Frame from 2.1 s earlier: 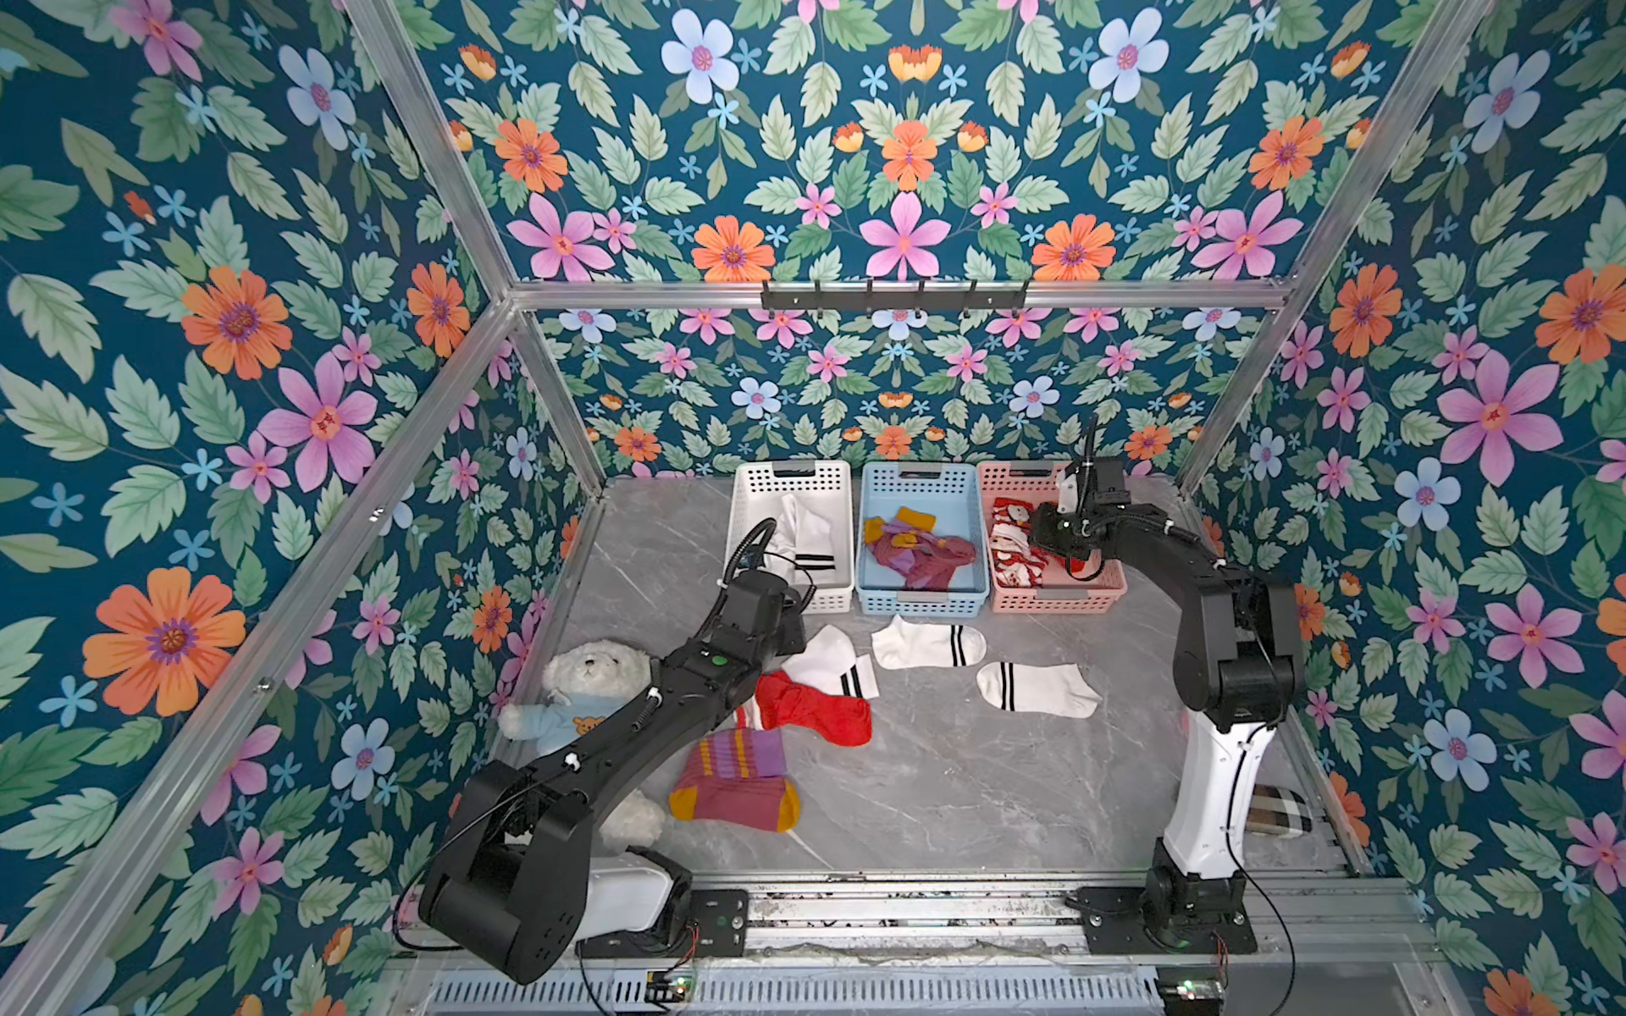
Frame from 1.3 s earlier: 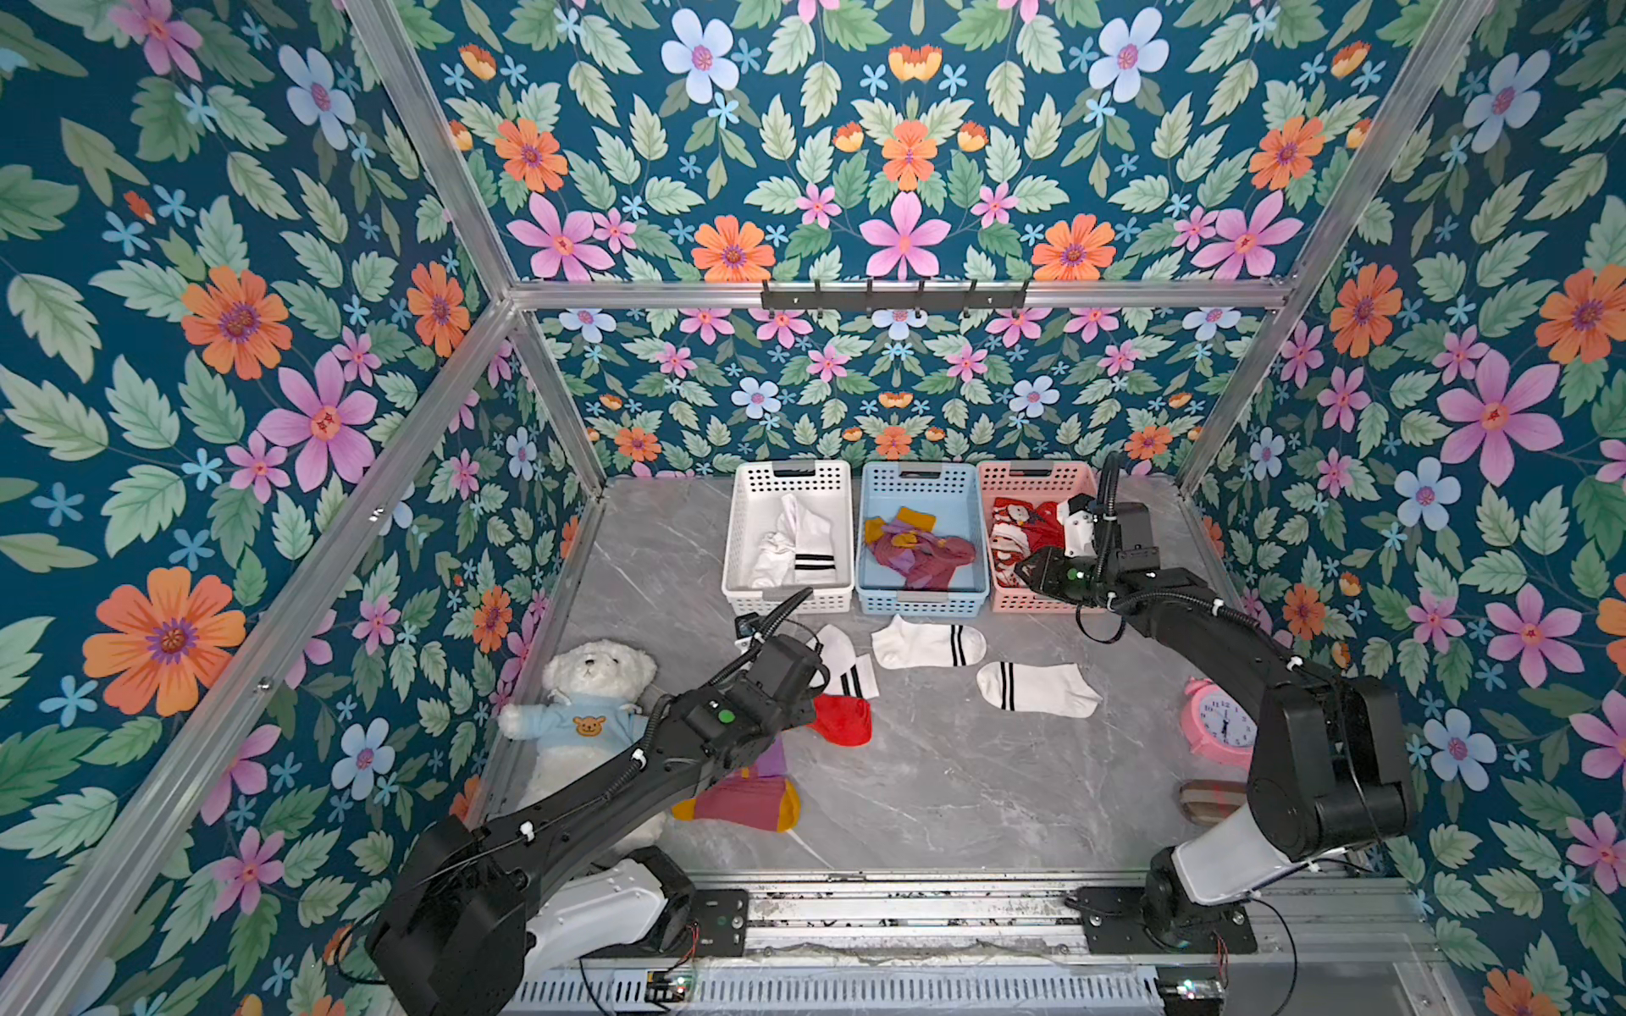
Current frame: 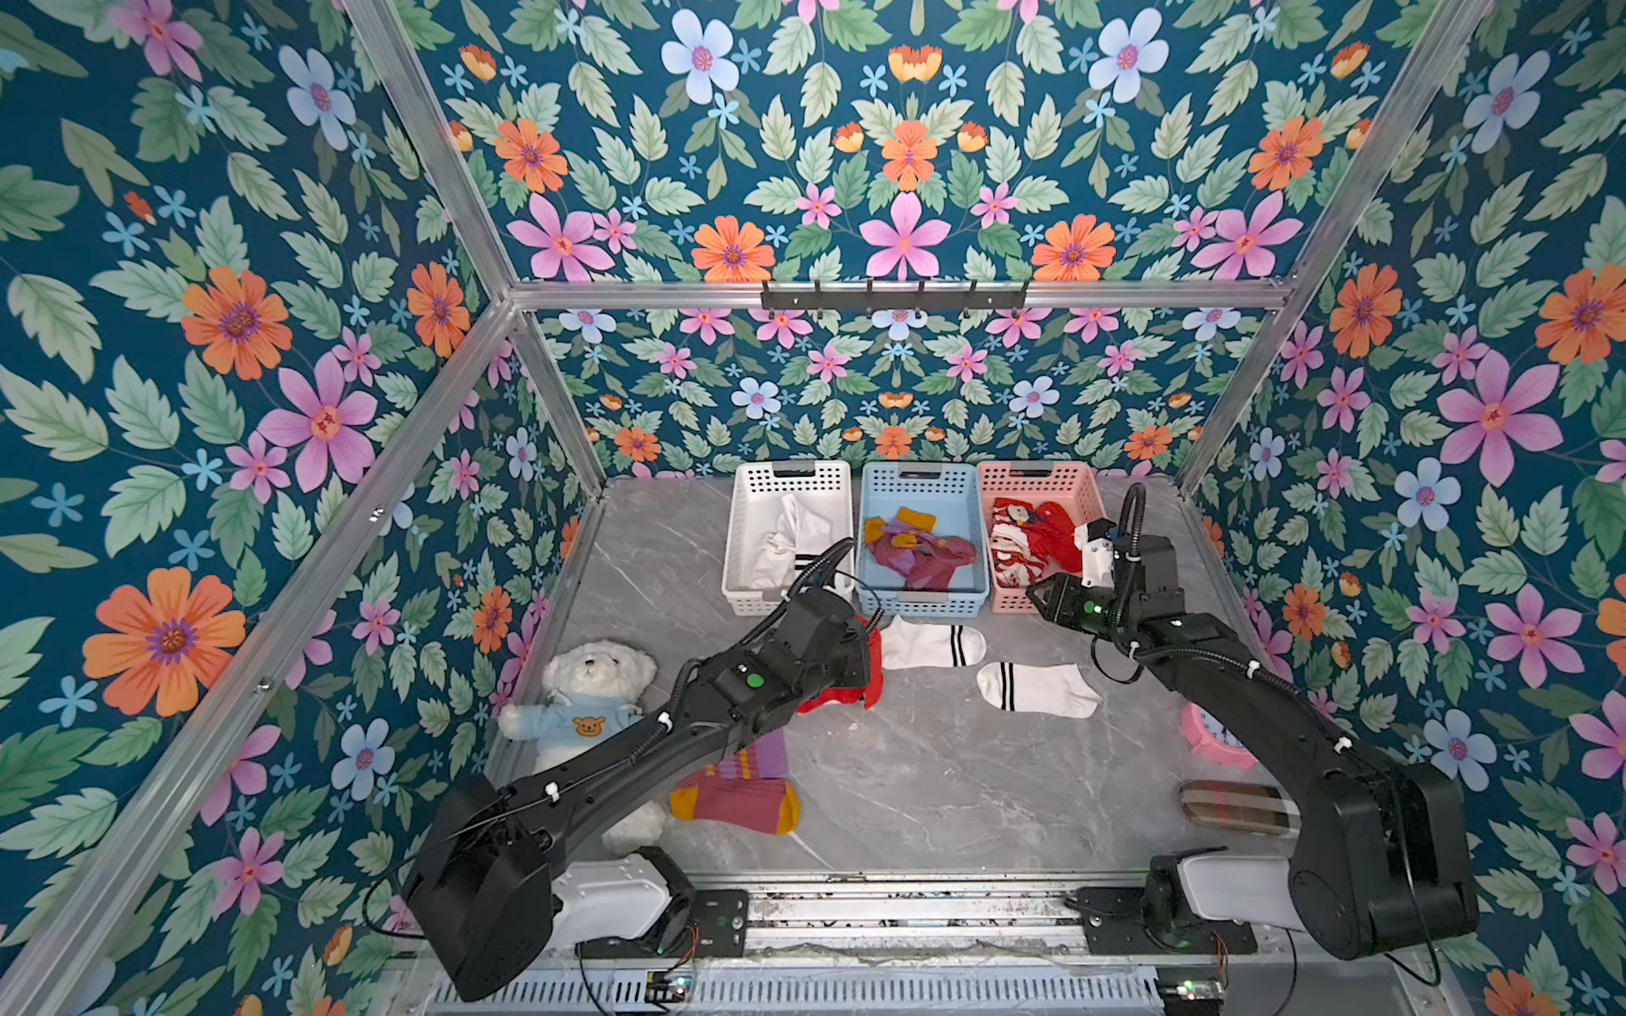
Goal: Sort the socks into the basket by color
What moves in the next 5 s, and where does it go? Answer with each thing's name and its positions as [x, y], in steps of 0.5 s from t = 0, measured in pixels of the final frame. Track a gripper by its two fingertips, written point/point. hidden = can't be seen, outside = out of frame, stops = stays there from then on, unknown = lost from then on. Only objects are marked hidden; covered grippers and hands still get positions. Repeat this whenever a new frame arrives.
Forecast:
red patterned sock with striped cuff: [859, 673] [940, 651] [976, 674] [976, 678] [976, 681] [976, 681] [966, 643] [978, 573] [1014, 546] [1026, 542] [1031, 544]
left gripper: [861, 650]/[869, 650] [926, 620]/[935, 619] [923, 634]/[943, 629] [858, 630]/[878, 625] [832, 635]/[853, 630] [831, 635]/[851, 630] [830, 630]/[850, 625] [827, 632]/[847, 626] [822, 637]/[842, 631] stops
right gripper: [1029, 602]/[1037, 584] [1036, 615]/[1043, 597] [1004, 637]/[1011, 619] [937, 670]/[942, 651] [918, 682]/[916, 660] [917, 681]/[915, 665] [953, 617]/[954, 607] [1003, 532]/[1006, 521] [1033, 503]/[1036, 493] [1043, 496]/[1047, 484] [1049, 494]/[1054, 479]

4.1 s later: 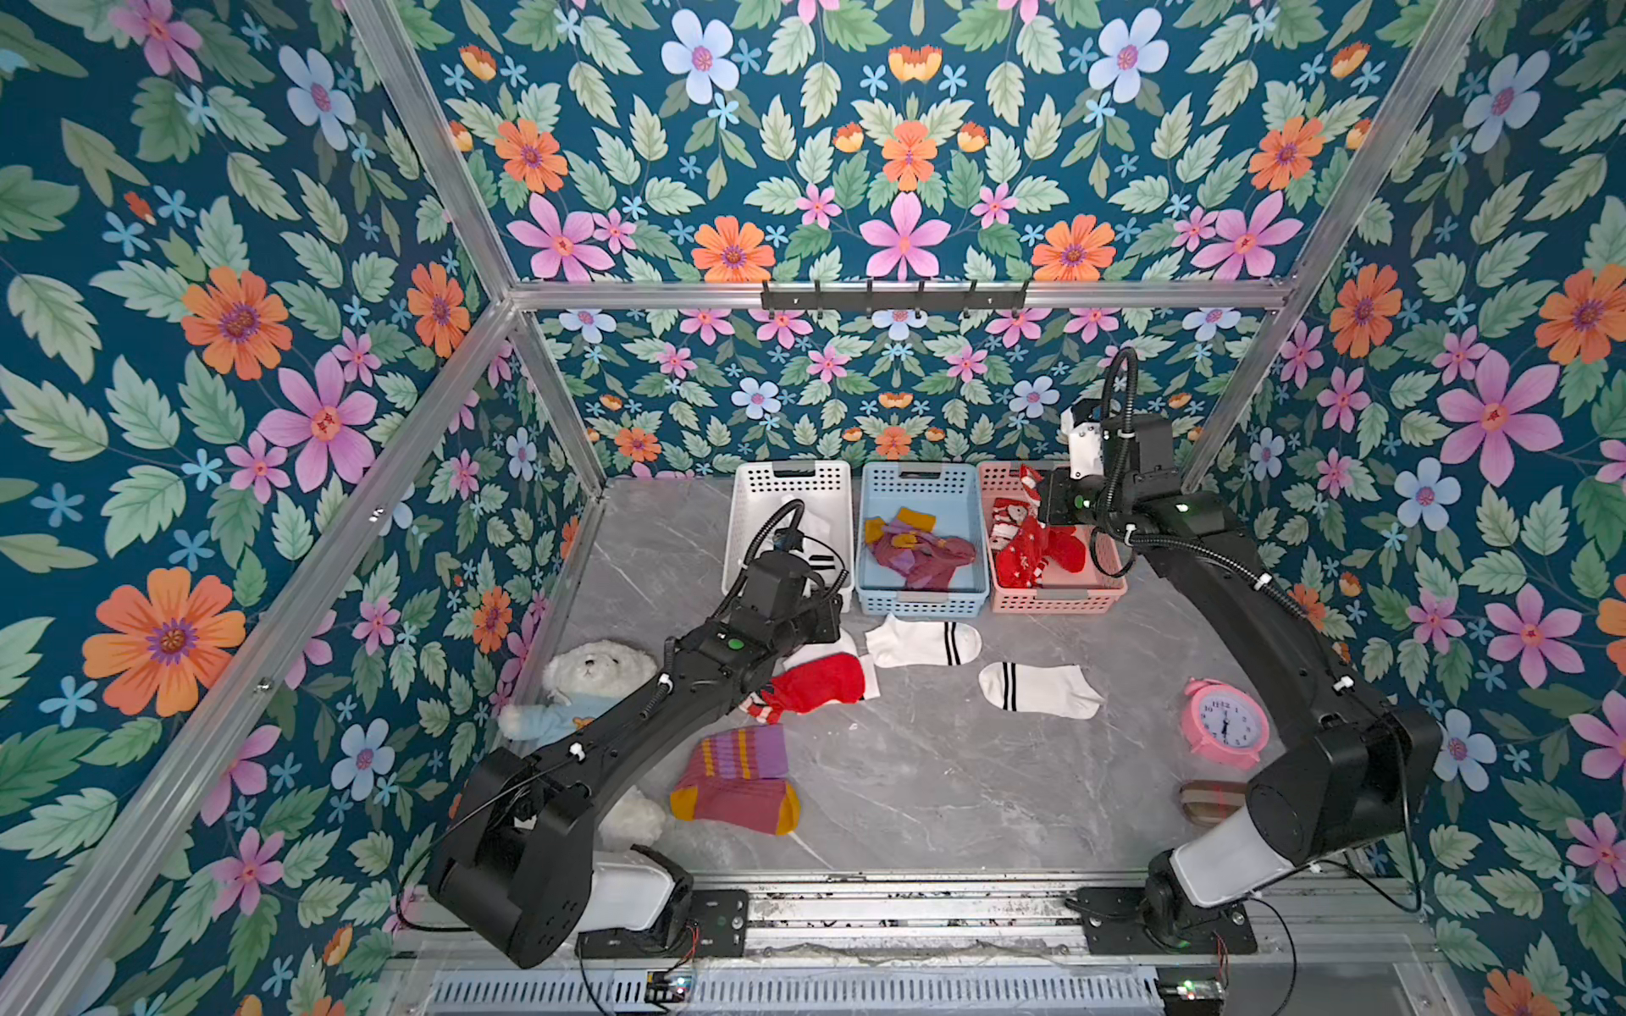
left gripper: [821, 638]/[841, 632] [818, 639]/[838, 634] [815, 641]/[835, 636] [816, 644]/[837, 639] [835, 649]/[856, 643] [871, 661]/[893, 651] [880, 675]/[900, 661] [885, 681]/[905, 667] stops
right gripper: [1039, 498]/[1042, 488] [1045, 496]/[1048, 483] [1051, 494]/[1055, 478] [1057, 493]/[1062, 475] [1061, 507]/[1066, 489] [1060, 567]/[1068, 549] [1069, 598]/[1077, 580] [1075, 602]/[1082, 584] stops

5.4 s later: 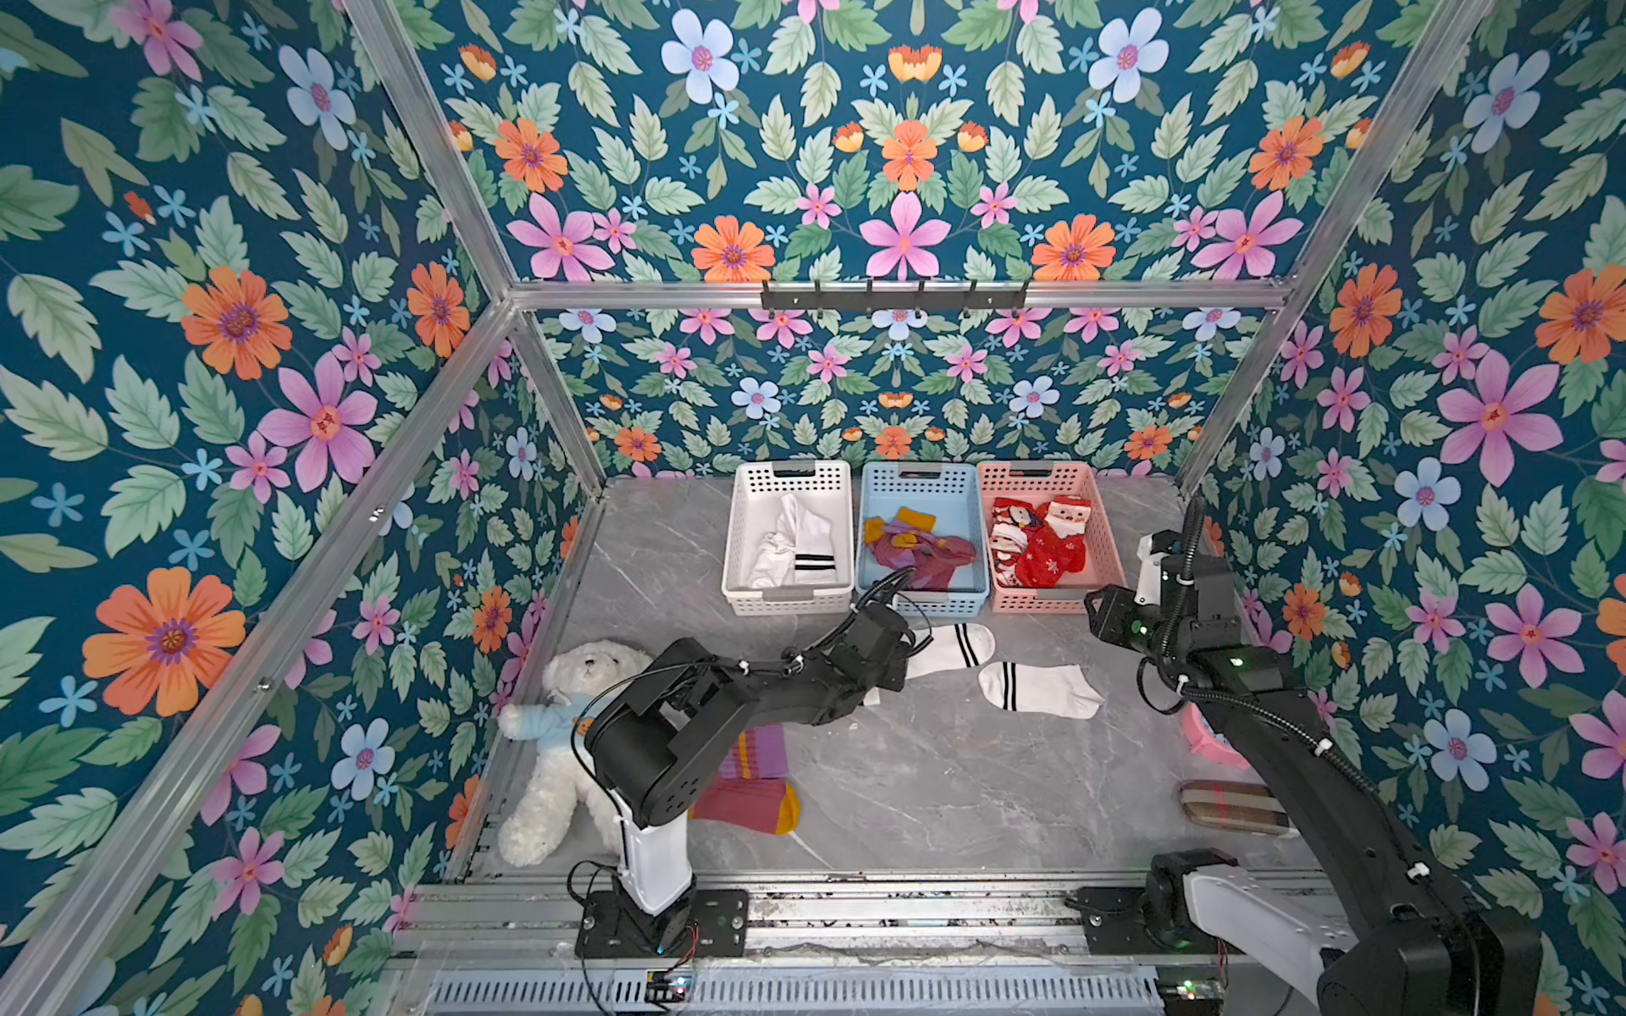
white sock with black stripes: [940, 645] [925, 645] [878, 596] [842, 568] [813, 548] stops
left gripper: [897, 671]/[905, 665] [902, 640]/[910, 638] [868, 570]/[876, 568] [828, 537]/[840, 533] [786, 519]/[802, 513] [748, 523]/[769, 515] [744, 542]/[765, 534] [744, 597]/[765, 587] stops
right gripper: [1085, 612]/[1093, 594] [1085, 612]/[1093, 594] [1085, 614]/[1093, 596] [1082, 618]/[1090, 601] [1079, 627]/[1087, 609] [1071, 649]/[1078, 631] [1017, 665]/[1025, 647] [882, 676]/[889, 655] [793, 704]/[795, 681] [854, 693]/[851, 671] [859, 683]/[854, 665]

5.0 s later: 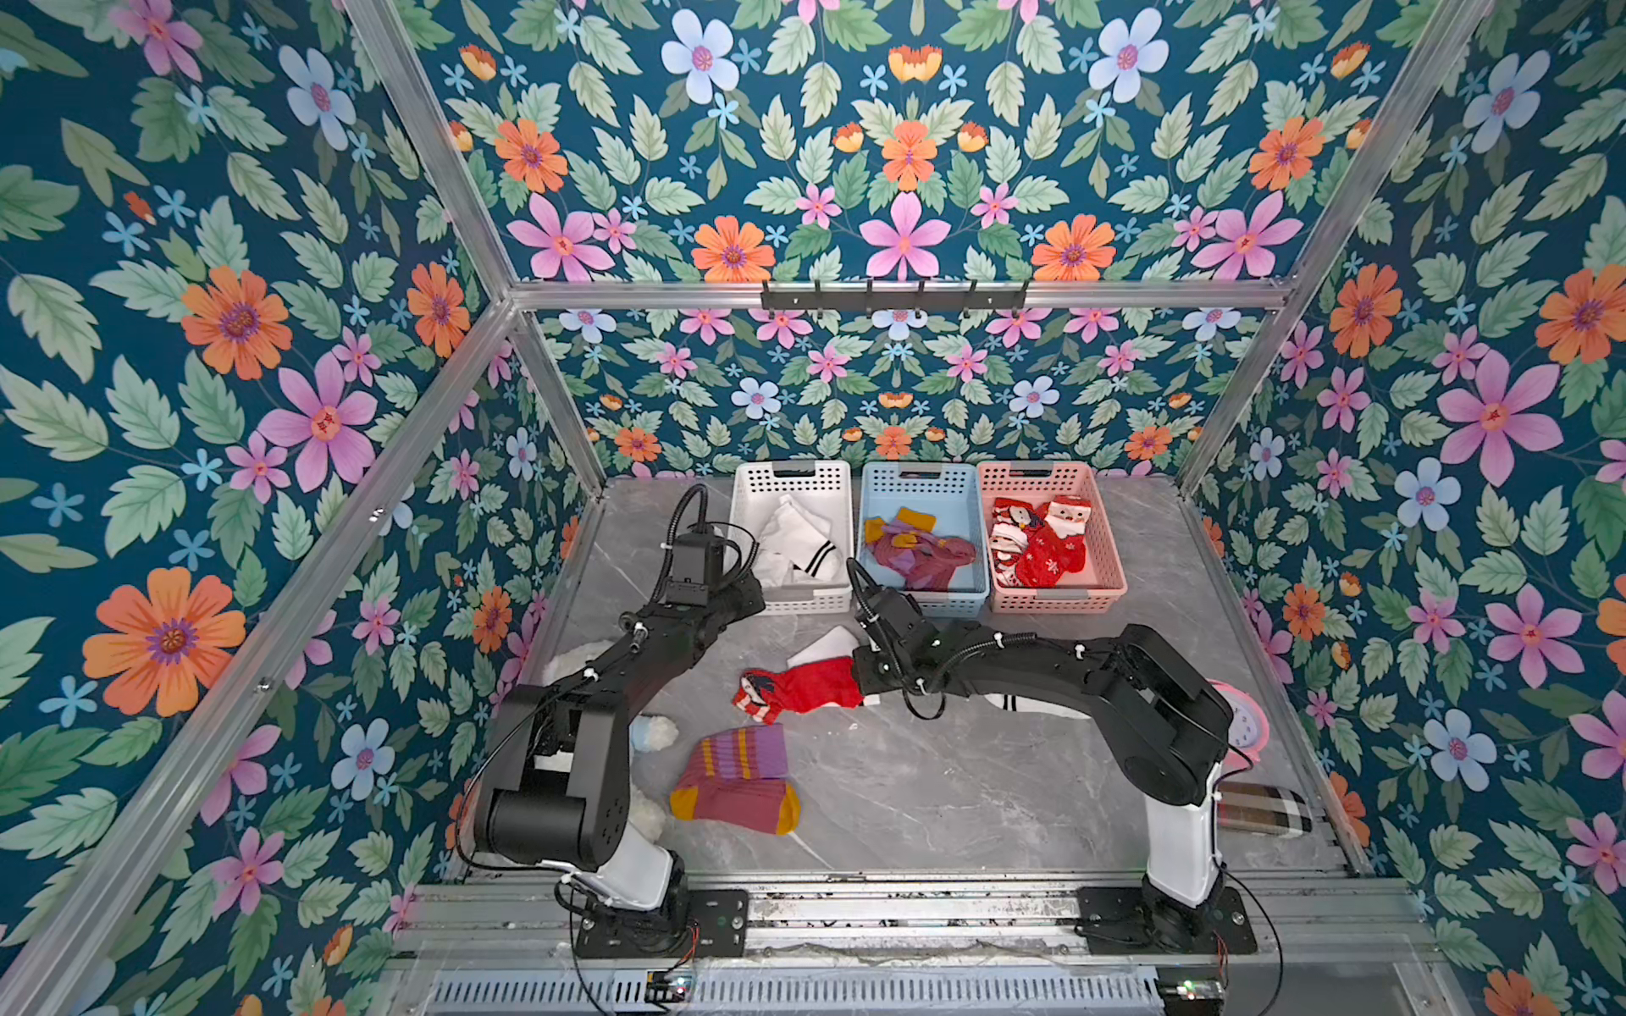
red sock with white pattern: [803, 688] [803, 688] [804, 678] [826, 651] [926, 561] [991, 495] [1004, 442] [1021, 505] [1034, 528] stops
right gripper: [859, 683]/[854, 665] [854, 678]/[851, 668] [856, 656]/[854, 645] [870, 620]/[868, 610] [941, 528]/[942, 518] [1004, 450]/[1006, 440] [1016, 401]/[1019, 391] [1044, 478]/[1047, 467] [1070, 526]/[1075, 511] [1084, 544]/[1089, 527] [1092, 551]/[1097, 533]

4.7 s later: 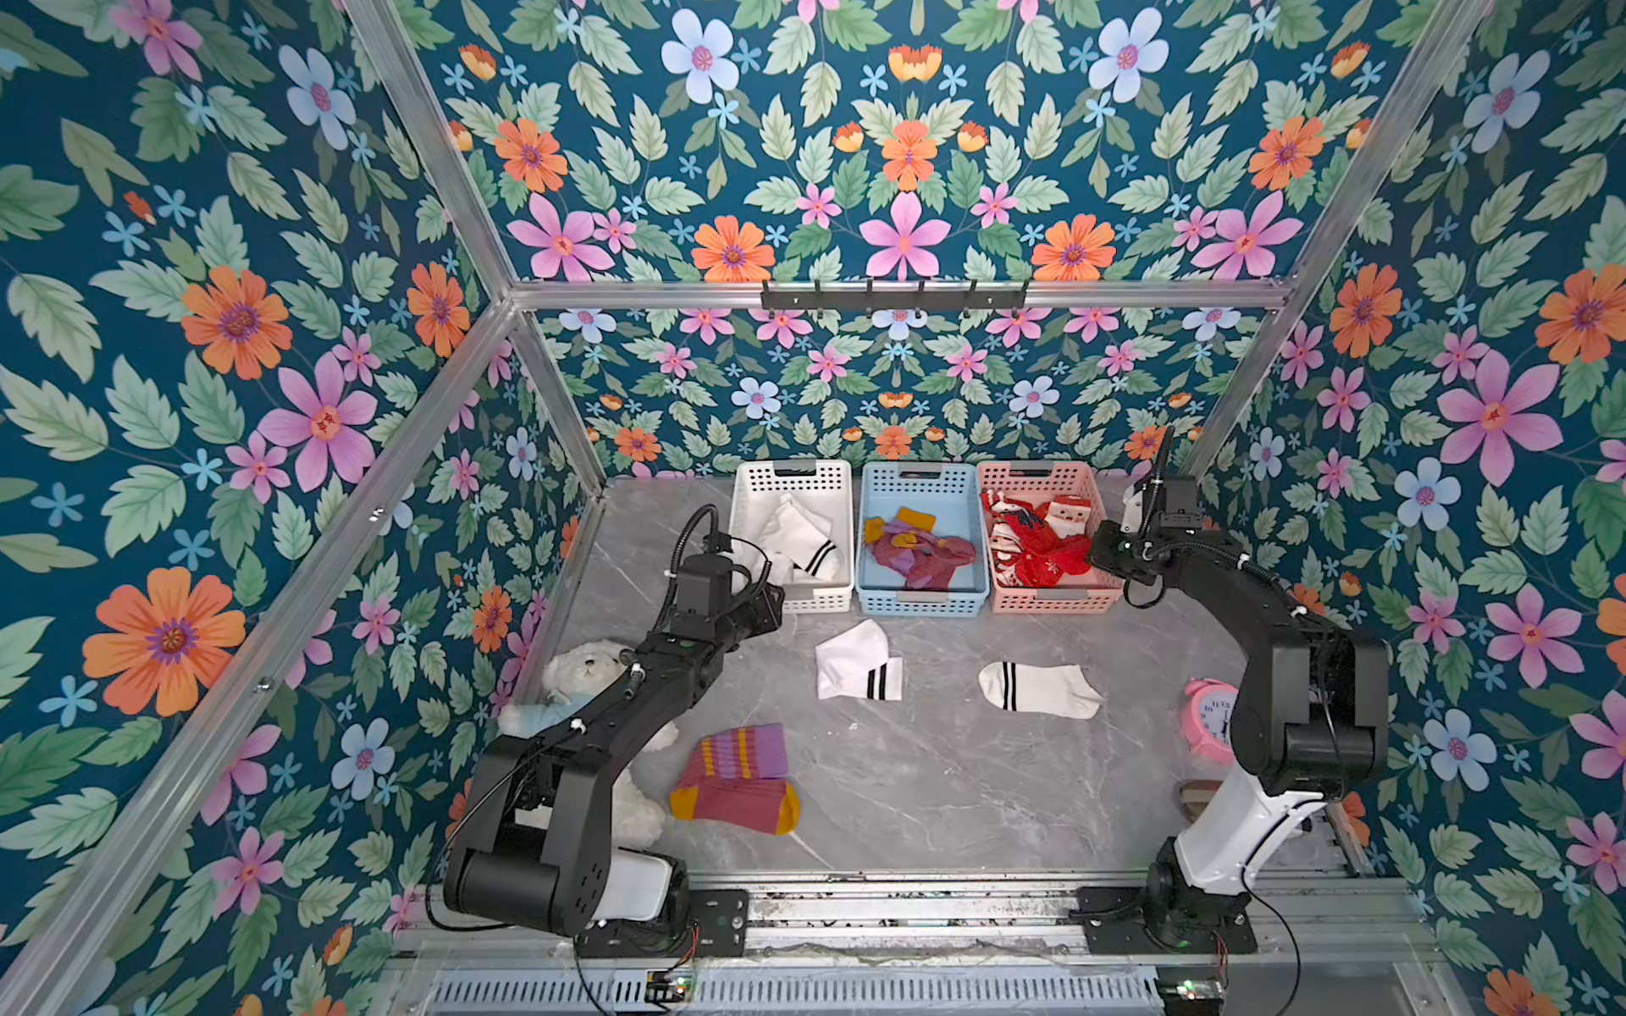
left gripper: [762, 630]/[783, 617] [765, 627]/[785, 615] [765, 627]/[785, 615] [765, 627]/[785, 615] [768, 629]/[788, 616] [800, 631]/[821, 618] [851, 640]/[874, 627] [927, 675]/[948, 658] [976, 696]/[995, 677] [999, 706]/[1014, 686] [989, 672]/[1000, 660]
right gripper: [1090, 551]/[1095, 533] [1088, 547]/[1093, 530] [1055, 527]/[1060, 513] [1013, 527]/[1019, 513] [1014, 532]/[1022, 516] [1031, 543]/[1039, 525] [1047, 566]/[1054, 549] [1065, 608]/[1073, 590] [1081, 630]/[1089, 612] stops

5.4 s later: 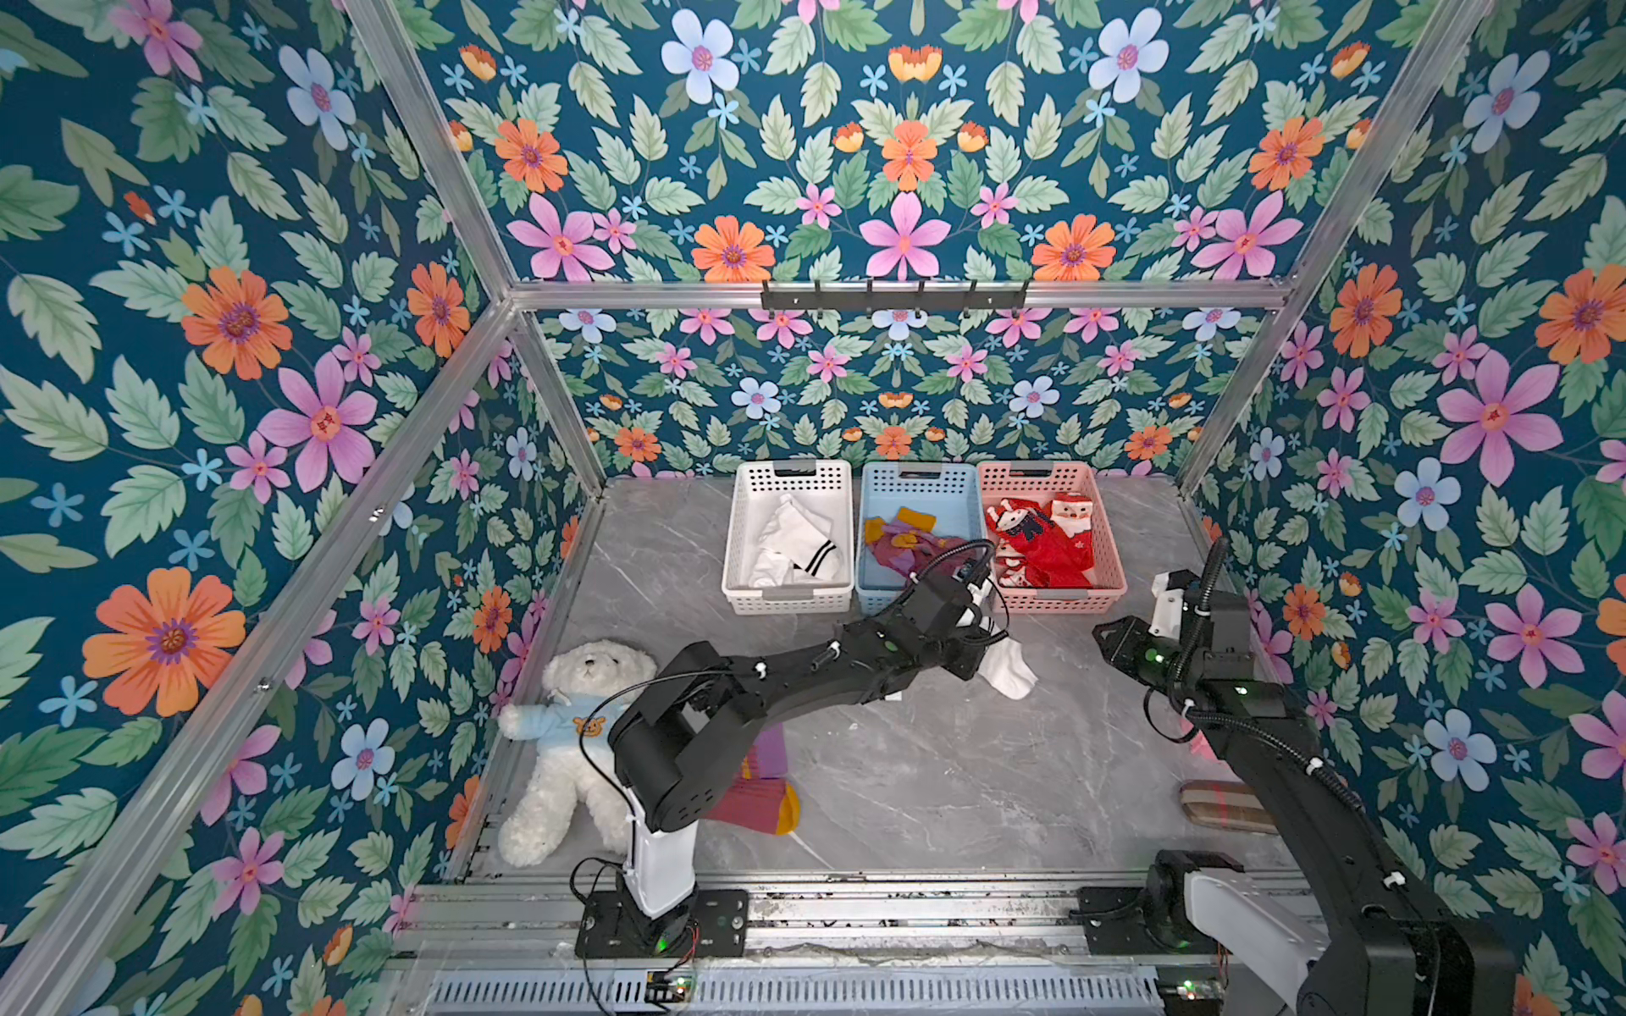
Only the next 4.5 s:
white sock with black stripes: [1004, 663] [910, 587] [841, 556] [813, 544] [796, 541] stops
left gripper: [981, 645]/[988, 640] [892, 566]/[899, 561] [823, 541]/[831, 536] [785, 543]/[799, 535] [757, 545]/[775, 535] [742, 551]/[763, 541] [736, 568]/[757, 558] [728, 584]/[751, 576] stops
right gripper: [1093, 640]/[1100, 622] [1093, 645]/[1100, 627] [1093, 645]/[1100, 627] [1088, 647]/[1096, 629] [1058, 652]/[1066, 634] [980, 669]/[988, 651] [891, 712]/[897, 693] [811, 777]/[814, 757] [791, 802]/[788, 782] [800, 797]/[795, 783]

